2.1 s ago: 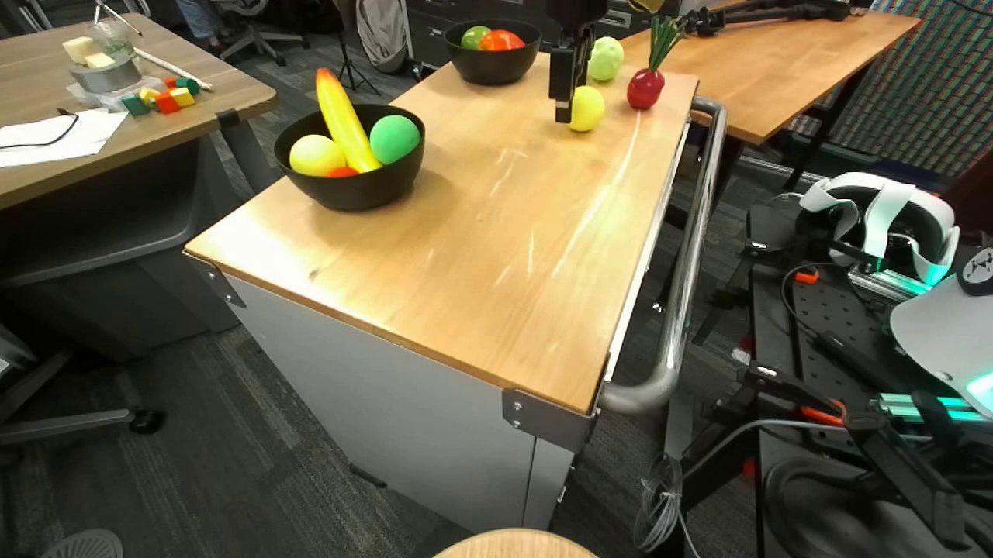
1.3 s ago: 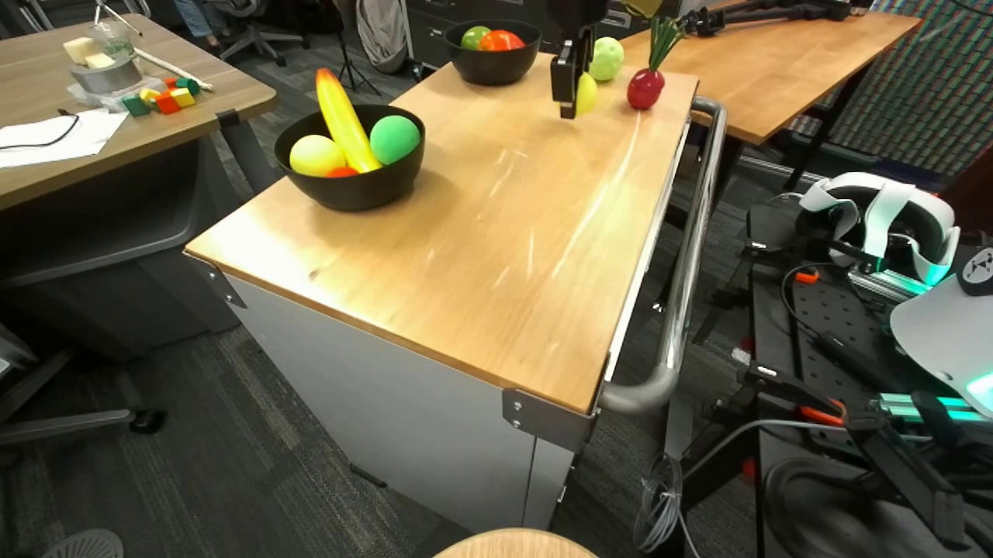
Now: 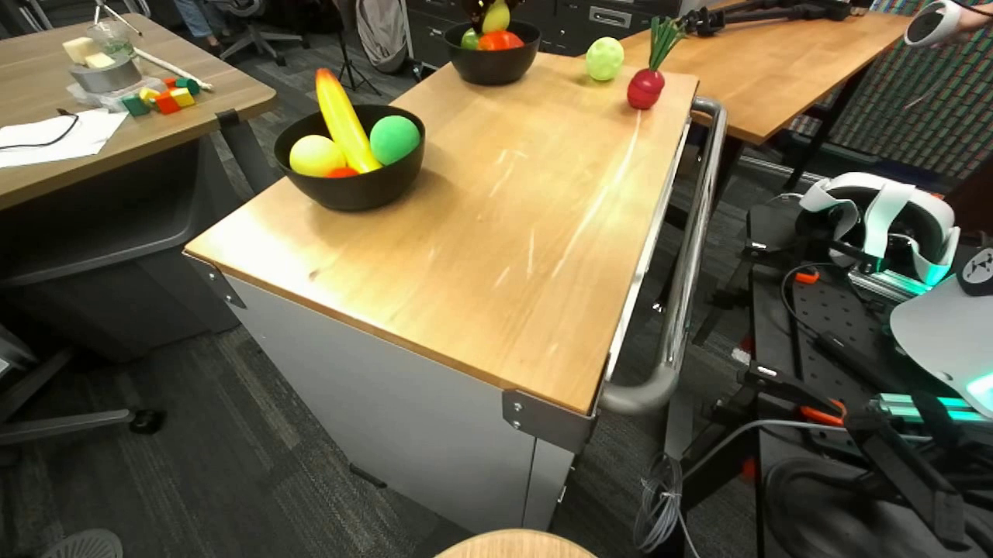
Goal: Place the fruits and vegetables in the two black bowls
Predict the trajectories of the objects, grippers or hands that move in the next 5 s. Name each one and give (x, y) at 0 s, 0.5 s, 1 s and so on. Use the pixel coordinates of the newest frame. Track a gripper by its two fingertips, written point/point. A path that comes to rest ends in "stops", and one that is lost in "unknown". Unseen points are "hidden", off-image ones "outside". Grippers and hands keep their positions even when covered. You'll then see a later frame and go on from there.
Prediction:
yellow lemon: (495, 19) (514, 29) stops
light green cabbage: (604, 59) (604, 59) (604, 59) (604, 59) (601, 59) (595, 60) (604, 58) (611, 54) (621, 53) (625, 55) (607, 35)
gripper: (497, 25)/(476, 32) outside/(487, 11) outside/(578, 16) outside/(594, 21) (626, 24)/(595, 45) (602, 51)/(573, 66) (597, 60)/(585, 67) (611, 38)/(591, 52) (635, 20)/(603, 43) (639, 48)/(605, 68) (617, 42)/(595, 54)

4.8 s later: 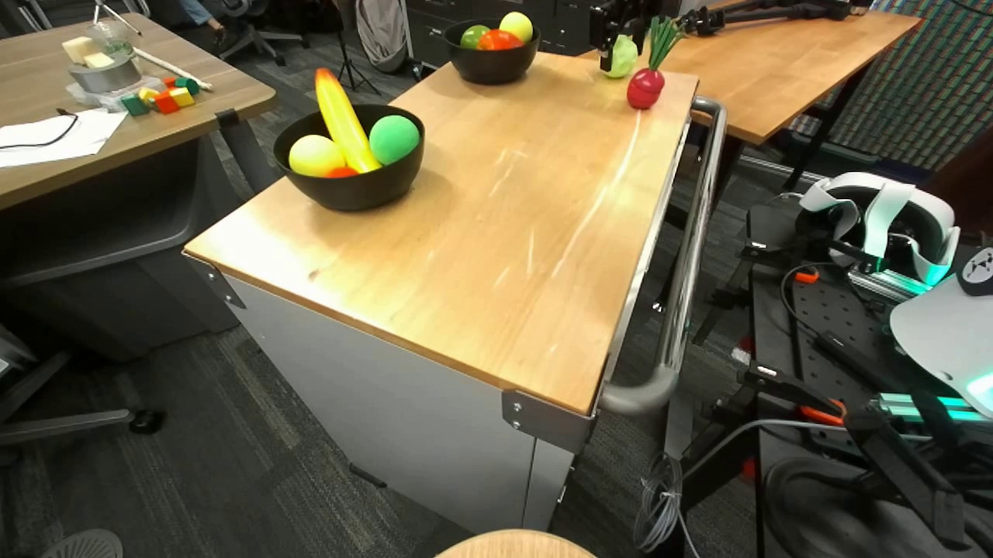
light green cabbage: (619, 56) (588, 5) (548, 10) (501, 61) (439, 9) hidden hidden hidden (413, 2) (399, 22) (387, 52)
gripper: (633, 55)/(605, 70) outside/(580, 7) (547, 15)/(537, 21) (501, 78)/(496, 90) outside/(416, 6) outside outside outside outside (403, 26)/(389, 43) (383, 44)/(370, 62)

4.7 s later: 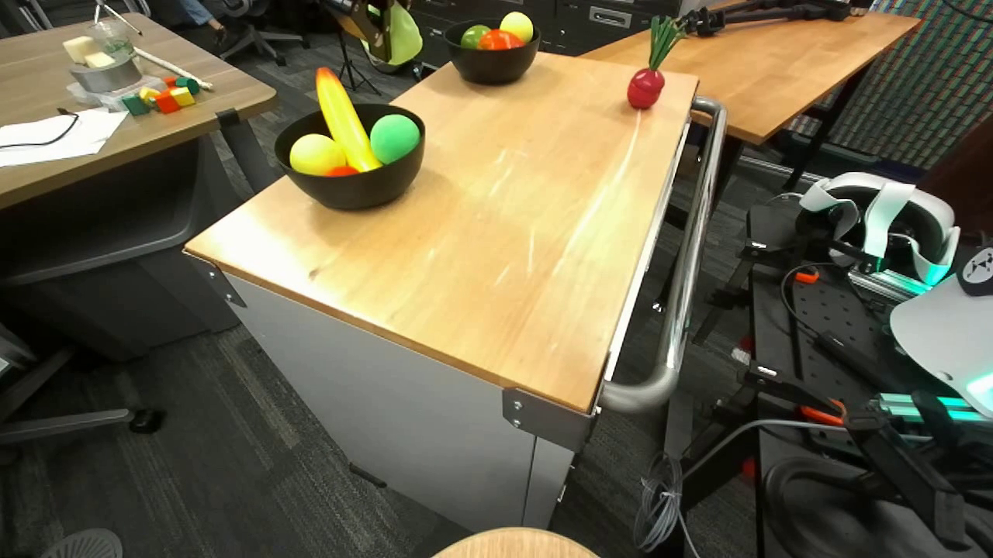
light green cabbage: (391, 36) (383, 67) (375, 98) stops
gripper: (393, 36)/(379, 54) (385, 36)/(363, 71) outside/(385, 38) outside/(411, 32) outside outside outside outside outside/(674, 4) (673, 14)/(654, 39) (652, 30)/(648, 36)

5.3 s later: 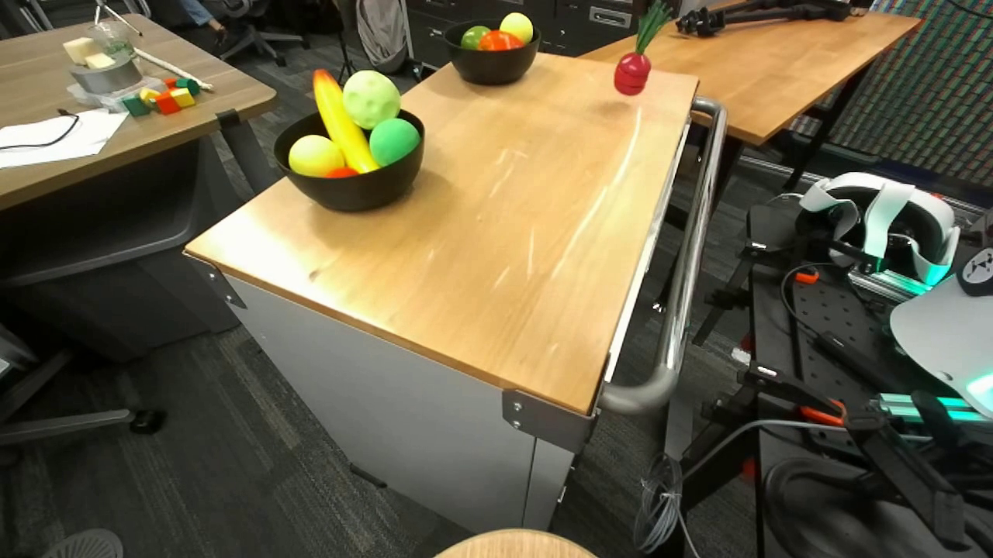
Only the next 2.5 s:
red onion with green stalks: (638, 56) hidden hidden (459, 2) (458, 3) (472, 29)
gripper: (641, 10)/(640, 11) outside outside outside outside outside

